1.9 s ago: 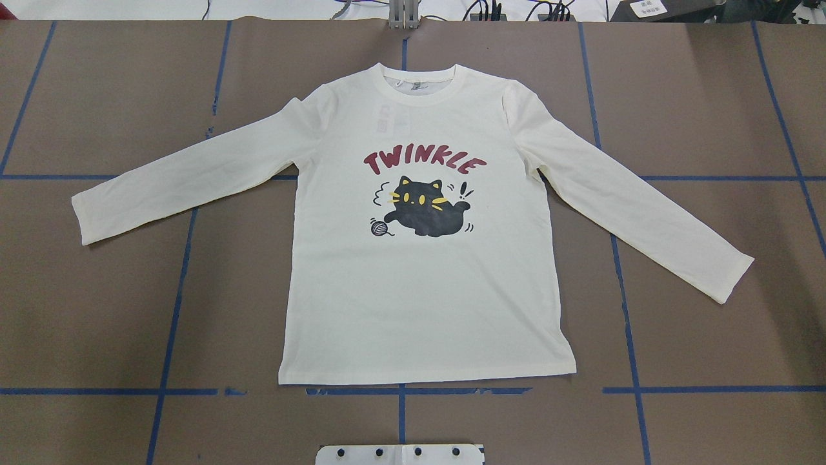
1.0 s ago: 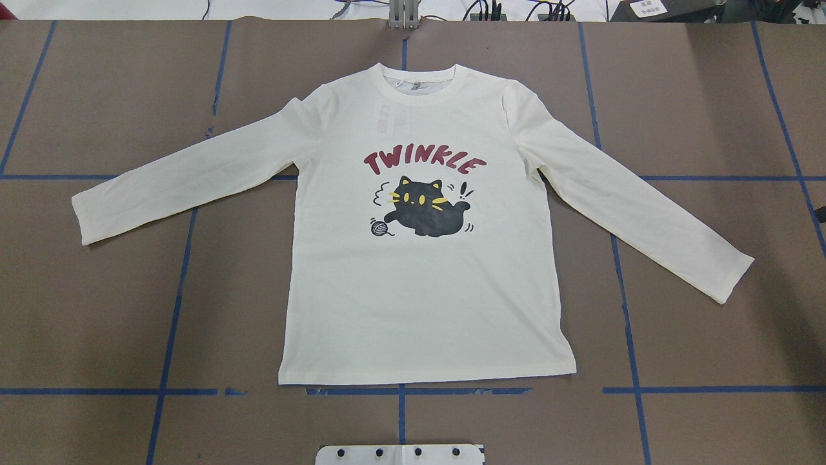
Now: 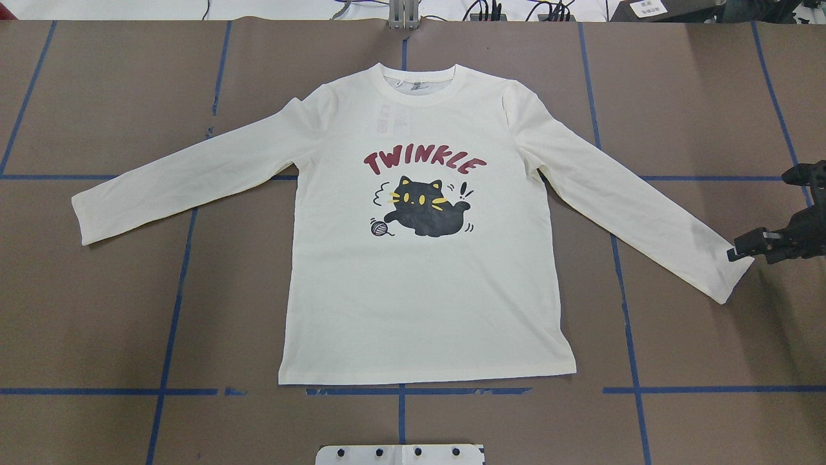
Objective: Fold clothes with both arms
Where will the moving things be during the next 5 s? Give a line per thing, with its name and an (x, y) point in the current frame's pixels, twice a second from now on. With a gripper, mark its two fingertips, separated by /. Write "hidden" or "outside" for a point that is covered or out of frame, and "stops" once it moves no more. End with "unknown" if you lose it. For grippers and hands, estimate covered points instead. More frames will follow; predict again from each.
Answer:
white long-sleeved shirt: (418, 218) (417, 218) (416, 218) (410, 218) (395, 217) (386, 221) stops
robot's left gripper: outside outside outside outside outside outside outside outside outside outside/(41, 186) (39, 186)/(74, 183)
robot's right gripper: (732, 258)/(769, 260) (730, 257)/(760, 261) (738, 259)/(742, 259) (677, 220)/(678, 220) (514, 158)/(514, 158) (372, 222)/(374, 222) (299, 266)/(302, 266) (280, 266)/(312, 268) (328, 232)/(382, 242) (441, 162)/(491, 181) (544, 124)/(592, 142)

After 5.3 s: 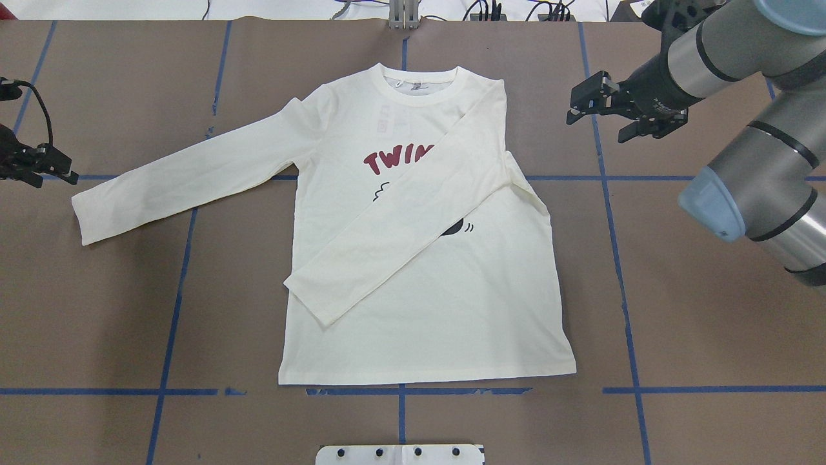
white long-sleeved shirt: (385, 223) (385, 223) (385, 223) (385, 223) (385, 223) (391, 224) (407, 227) (421, 230) stops
robot's left gripper: (52, 189)/(84, 186) (66, 202)/(95, 200) (71, 207)/(97, 206) (73, 210)/(94, 209) (85, 208)/(87, 208) (128, 178)/(129, 178) (317, 170)/(318, 170) (495, 241)/(496, 241) (546, 261)/(548, 261) (535, 254)/(569, 242) (458, 223)/(491, 209)
robot's right gripper: (579, 120)/(626, 136) (589, 121)/(636, 137) (596, 126)/(643, 141) (597, 127)/(645, 142) (606, 129)/(654, 145) (618, 129)/(666, 145) (667, 128)/(716, 140) (688, 129)/(737, 141) (690, 130)/(738, 141) (685, 135)/(733, 148) (603, 209)/(653, 226)

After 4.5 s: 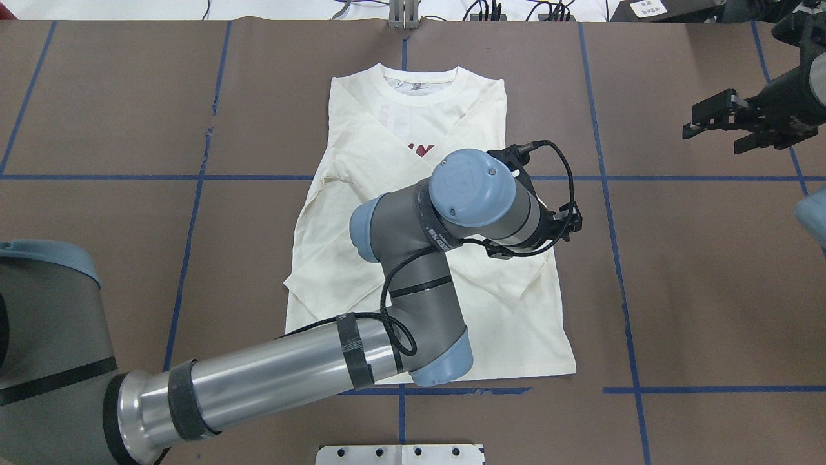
robot's left gripper: (535, 253)/(568, 240) (455, 223)/(487, 208) (399, 201)/(430, 187) (394, 197)/(425, 182) (394, 197)/(425, 182) (391, 198)/(423, 183) (383, 201)/(414, 186) (340, 242)/(373, 228) (305, 326)/(336, 313) (271, 358)/(302, 346) (270, 377)/(299, 366)
robot's right gripper: (684, 136)/(733, 149) (600, 211)/(649, 229) (534, 300)/(580, 324) (545, 336)/(588, 362) (558, 351)/(593, 373) (561, 358)/(579, 369) (566, 364)/(568, 364) stops

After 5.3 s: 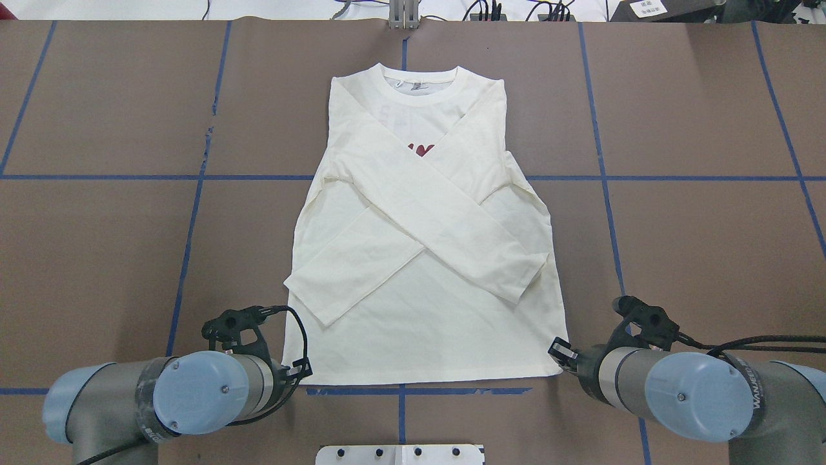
white long-sleeved shirt: (425, 235) (425, 235) (425, 235) (423, 249) (421, 220) (415, 189) (414, 172) (416, 163) stops
robot's left gripper: (274, 382)/(297, 374) (280, 390)/(295, 384) (287, 389)/(287, 389) (288, 394)/(288, 394) (285, 306)/(285, 306) (275, 188)/(275, 188) (288, 129)/(288, 129) (288, 109)/(288, 109) (281, 111)/(287, 108) (282, 104)/(298, 96) (287, 94)/(306, 85)
robot's right gripper: (564, 362)/(564, 363) (564, 363)/(564, 363) (563, 363)/(563, 363) (575, 369)/(575, 369) (567, 288)/(568, 288) (540, 152)/(540, 152) (522, 89)/(522, 89) (531, 81)/(531, 81) (524, 85)/(527, 87) (514, 86)/(537, 103) (532, 161)/(561, 186)

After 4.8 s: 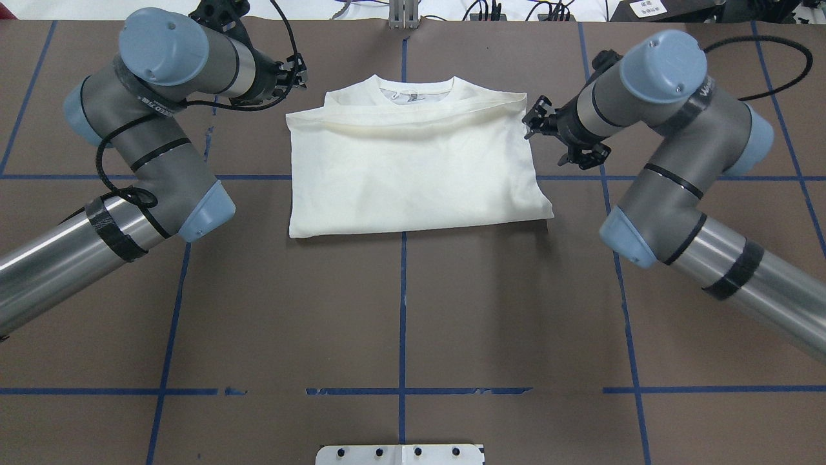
white long-sleeved shirt: (417, 161) (417, 161) (420, 163) (424, 165) (430, 168) (501, 244) (524, 280) (533, 305) (538, 314) (539, 314) (532, 308)
robot's left gripper: (285, 97)/(304, 88) (287, 93)/(307, 83) (288, 93)/(307, 83) (288, 93)/(308, 84) (289, 94)/(309, 84) (312, 109)/(331, 98) (359, 184)/(382, 167) (369, 254)/(396, 236) (370, 268)/(397, 251) (380, 281)/(401, 268) (390, 279)/(395, 276)
robot's right gripper: (528, 135)/(555, 155) (525, 177)/(554, 205) (529, 189)/(556, 215) (545, 207)/(550, 212) (569, 231)/(570, 232) (615, 340)/(616, 341) (621, 457)/(628, 461) (597, 346)/(636, 378) (594, 290)/(639, 327) stops

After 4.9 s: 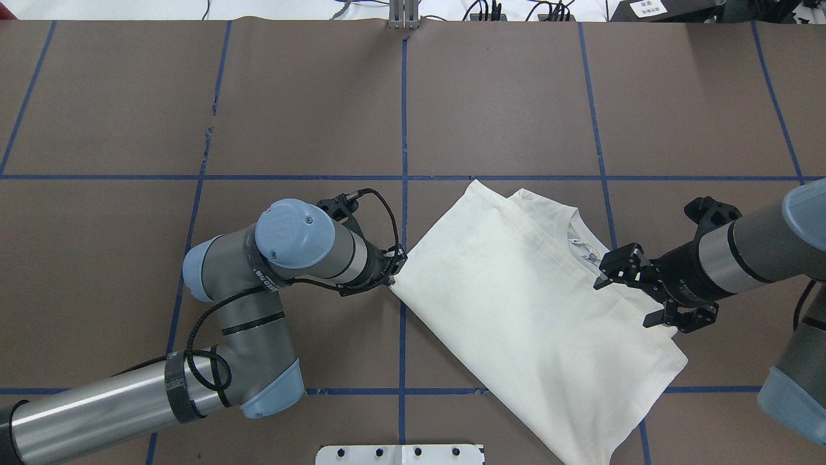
white long-sleeved shirt: (539, 314) (490, 275) (452, 238) (438, 212) (436, 212) (436, 212) (436, 212) (436, 212) (436, 212) (440, 216) (445, 220)
robot's left gripper: (388, 283)/(397, 277) (371, 214)/(371, 214) (371, 112)/(372, 111) (381, 84)/(384, 82) (344, 117)/(362, 106) (343, 122)/(360, 111) (343, 124)/(361, 113) (343, 124)/(361, 113) (344, 125)/(362, 114) (343, 125)/(362, 113) (341, 161)/(359, 147)
robot's right gripper: (597, 286)/(642, 321) (589, 283)/(634, 317) (576, 272)/(620, 306) (555, 258)/(598, 290) (520, 284)/(560, 315) (485, 287)/(520, 322) (485, 275)/(517, 310) (487, 272)/(519, 306) (490, 278)/(512, 301) (499, 286)/(503, 289) (510, 287)/(514, 291)

